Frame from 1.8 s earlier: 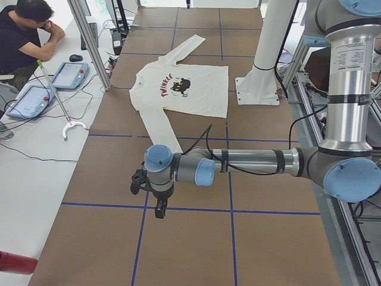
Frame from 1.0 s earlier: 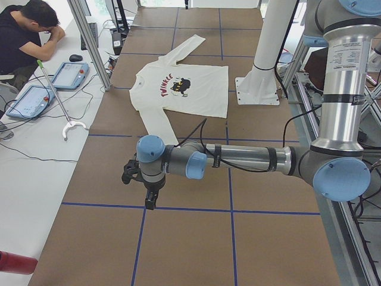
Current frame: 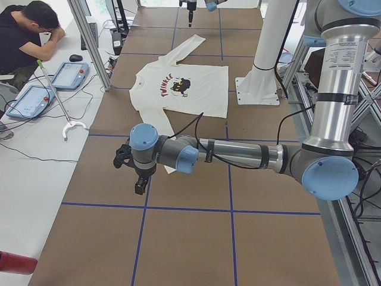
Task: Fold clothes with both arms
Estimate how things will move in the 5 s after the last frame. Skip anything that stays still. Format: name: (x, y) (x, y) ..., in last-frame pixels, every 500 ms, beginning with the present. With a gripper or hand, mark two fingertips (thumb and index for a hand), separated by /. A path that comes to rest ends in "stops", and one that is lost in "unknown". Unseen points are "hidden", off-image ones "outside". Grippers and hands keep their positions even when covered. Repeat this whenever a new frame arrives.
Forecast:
seated person's hand: (52, 30)/(54, 26) (49, 31)/(49, 27) (45, 31)/(44, 27) (42, 32)/(40, 28) (42, 33)/(41, 29) stops
robot's right gripper: (190, 27)/(191, 23) (195, 34)/(196, 30) (197, 37)/(198, 32) (199, 39)/(199, 34) (200, 40)/(200, 35) (200, 40)/(200, 36) (200, 40)/(200, 36) (200, 40)/(199, 37) (199, 38)/(199, 38) (196, 37)/(196, 37) (184, 41)/(184, 41)

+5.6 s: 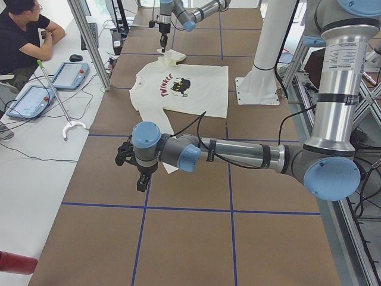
robot's left gripper: (144, 187)/(152, 168) (144, 188)/(152, 168) (144, 187)/(151, 168) (143, 187)/(151, 167) (143, 187)/(151, 168) (144, 182)/(150, 163) (159, 165)/(159, 149) (178, 163)/(174, 148) (182, 169)/(178, 155) (182, 172)/(178, 159) (182, 173)/(178, 160)
robot's right gripper: (164, 52)/(164, 52) (146, 63)/(146, 63) (147, 77)/(147, 77) (149, 84)/(149, 84) (152, 92)/(152, 90) (154, 90)/(156, 84) (160, 64)/(163, 57) (172, 39)/(173, 32) (177, 34)/(177, 28) stops

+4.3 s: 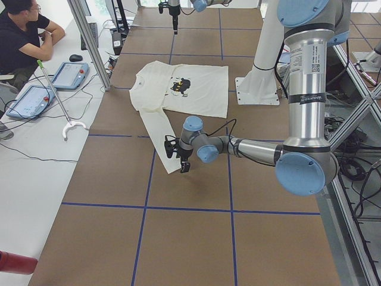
cream long-sleeve shirt with cat print: (177, 96) (177, 96) (177, 96) (177, 96) (177, 97) (177, 96) (177, 94) (177, 90) (178, 89) stops
robot's left gripper: (182, 172)/(178, 158) (182, 173)/(178, 160) (181, 172)/(178, 161) (179, 168)/(178, 164) (177, 157)/(177, 157) (165, 132)/(165, 131) (152, 101)/(152, 101) (144, 71)/(144, 70) (150, 46)/(150, 46) (155, 47)/(155, 46) (166, 49)/(164, 46)
robot's right gripper: (177, 34)/(177, 28) (177, 34)/(177, 28) (176, 34)/(177, 28) (176, 34)/(177, 27) (176, 34)/(177, 27) (180, 33)/(180, 26) (183, 29)/(184, 23) stops

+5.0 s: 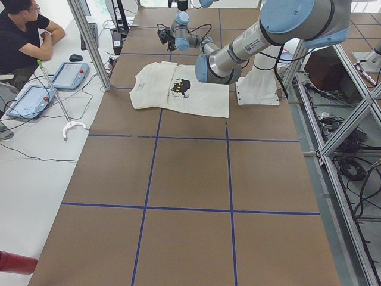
robot's left gripper: (167, 50)/(165, 45) (171, 57)/(167, 45) (171, 69)/(169, 58) (176, 86)/(177, 74) (183, 94)/(185, 82) (184, 93)/(186, 81) (185, 93)/(186, 81) (185, 93)/(186, 81) (185, 93)/(186, 81) (185, 93)/(186, 81) (189, 98)/(190, 86)
robot's right gripper: (184, 27)/(184, 21) (184, 28)/(184, 21) (183, 31)/(185, 25) (192, 45)/(194, 40) (212, 64)/(215, 58) (224, 69)/(226, 62) (225, 70)/(227, 64) (223, 70)/(225, 65) stops

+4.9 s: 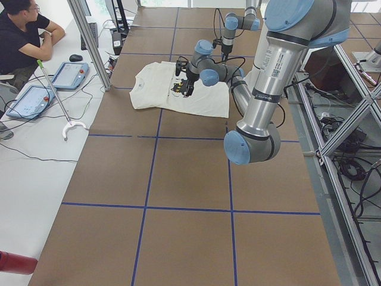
cream long-sleeve shirt with cat print: (180, 89) (180, 89) (180, 89) (180, 89) (180, 89) (180, 89) (180, 89) (181, 88) (181, 87) (181, 86) (191, 85)
robot's left gripper: (187, 95)/(188, 83) (210, 104)/(207, 92) (220, 113)/(216, 103) (223, 118)/(219, 109) (225, 120)/(221, 111) (226, 120)/(223, 112) (226, 119)/(223, 113) (225, 117)/(224, 114) (225, 114)/(225, 113) (227, 106)/(227, 106) (241, 93)/(240, 93)
robot's right gripper: (223, 68)/(223, 68) (221, 64)/(221, 64) (221, 64)/(221, 64) (221, 64)/(221, 64) (220, 64)/(220, 64) (220, 64)/(220, 63) (220, 63)/(220, 63) (219, 63)/(219, 63) (219, 63)/(219, 63) (218, 58)/(218, 58) (224, 50)/(224, 50)

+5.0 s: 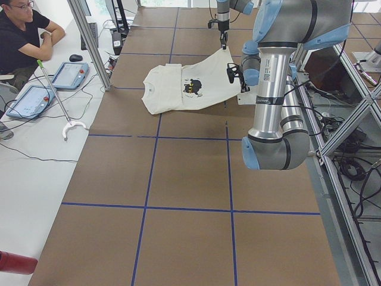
cream long-sleeve shirt with cat print: (192, 85) (193, 86) (194, 87) (194, 88) (186, 89) (182, 89) stops
robot's left gripper: (242, 92)/(242, 92) (254, 87)/(254, 86) (247, 87)/(247, 87) (230, 90)/(230, 89) (207, 91)/(207, 91) (184, 100)/(184, 99) (173, 107)/(173, 107) (170, 110)/(169, 110) (169, 109)/(169, 109) (168, 108)/(168, 108) (166, 108)/(166, 108)
robot's right gripper: (225, 50)/(225, 50) (233, 45)/(233, 45) (223, 46)/(223, 46) (202, 47)/(202, 46) (184, 49)/(185, 49) (173, 53)/(173, 53) (170, 56)/(170, 56) (167, 60)/(167, 60) stops

